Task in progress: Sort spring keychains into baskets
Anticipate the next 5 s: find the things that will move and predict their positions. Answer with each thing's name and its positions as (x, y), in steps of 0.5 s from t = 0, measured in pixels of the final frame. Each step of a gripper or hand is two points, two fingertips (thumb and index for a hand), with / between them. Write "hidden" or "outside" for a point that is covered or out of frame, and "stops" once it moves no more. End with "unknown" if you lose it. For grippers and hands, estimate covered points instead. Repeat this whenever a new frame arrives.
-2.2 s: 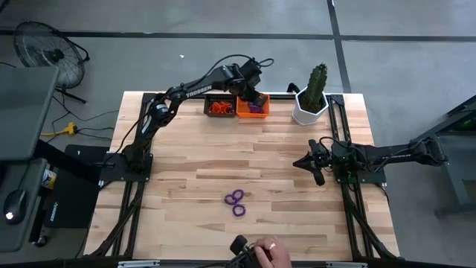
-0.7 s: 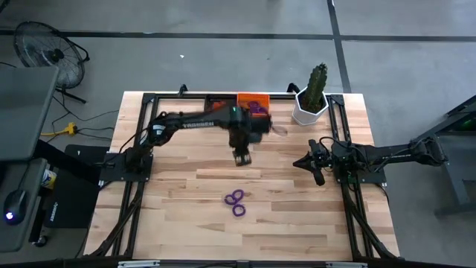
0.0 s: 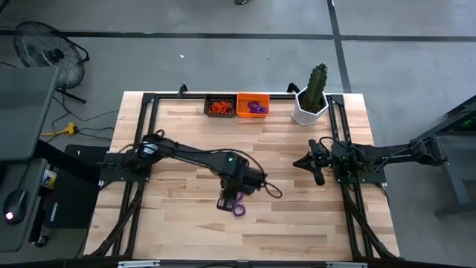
purple spring keychain ring: hidden (231, 199) (231, 199) (231, 198) (231, 195) (231, 191) (234, 170) (242, 121) (243, 96) (248, 97) (247, 101)
left gripper: (231, 194)/(237, 189) (228, 200)/(235, 194) (227, 202)/(234, 196) (227, 201)/(233, 196) (227, 196)/(232, 192) (227, 192)/(231, 188) (231, 170)/(233, 167) (238, 121)/(240, 118) (240, 96)/(242, 93) (245, 97)/(248, 94) (244, 101)/(247, 98)
hand on the right: outside outside outside outside outside outside outside outside (228, 253)/(231, 246) (246, 235)/(244, 230) (249, 230)/(246, 227)

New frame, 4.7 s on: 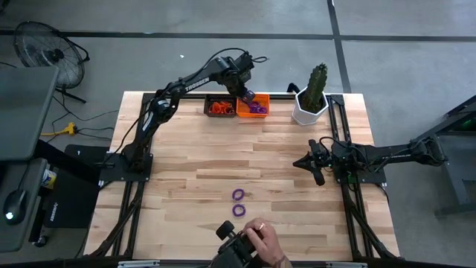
purple spring keychain ring: (248, 98) (247, 103) (247, 106) (246, 108) hidden hidden hidden hidden (246, 109) stops
left gripper: (245, 98)/(247, 95) (244, 103)/(247, 100) (244, 104)/(248, 100) (243, 105)/(249, 100) (243, 117)/(250, 111) (244, 136)/(249, 131) (242, 155)/(248, 150) (238, 174)/(245, 169) (235, 194)/(242, 188) stops

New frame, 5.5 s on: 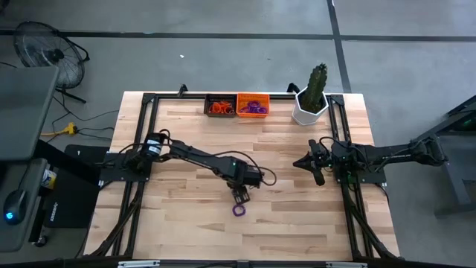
purple spring keychain ring: hidden hidden hidden hidden (243, 180) (244, 149) (243, 116) (247, 99) (254, 99) (254, 105) hidden
left gripper: (235, 196)/(242, 191) (237, 196)/(241, 192) (237, 195)/(241, 192) (237, 193)/(240, 191) (239, 179)/(242, 177) (241, 148)/(244, 146) (240, 115)/(243, 113) (244, 98)/(246, 96) (251, 98)/(253, 96) (249, 101)/(254, 97) (248, 108)/(255, 103)
hand on the right: outside outside outside outside outside outside outside (239, 250)/(238, 244) (256, 238)/(254, 234) (256, 238)/(254, 234) (261, 255)/(257, 252)

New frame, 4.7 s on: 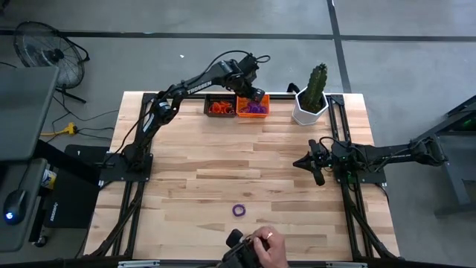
left gripper: (248, 102)/(255, 97) (248, 112)/(254, 106) (247, 144)/(253, 139) (238, 187)/(245, 182) (234, 203)/(242, 198) (235, 205)/(241, 201) (235, 208)/(241, 204) (236, 210)/(241, 207) (236, 207)/(239, 205) (236, 192)/(239, 190) (235, 151)/(238, 149)
hand on the right: (256, 239)/(254, 234) (264, 266)/(260, 264) outside outside outside outside outside outside outside outside outside

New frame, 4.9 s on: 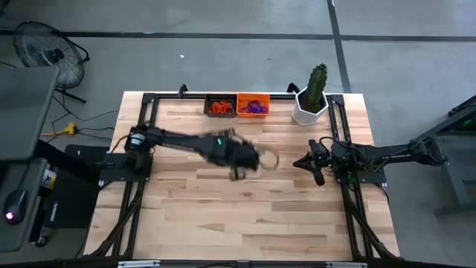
purple spring keychain ring: hidden (235, 100) (243, 93) (248, 93) (248, 99) (248, 104) hidden hidden hidden hidden (248, 104)
left gripper: (235, 162)/(238, 159) (233, 111)/(236, 108) (241, 93)/(243, 91) (245, 93)/(248, 91) (244, 95)/(249, 92) (243, 97)/(250, 92) (249, 106)/(256, 101) (263, 130)/(267, 127) (254, 146)/(257, 144) (228, 152)/(230, 149) (202, 157)/(203, 155)

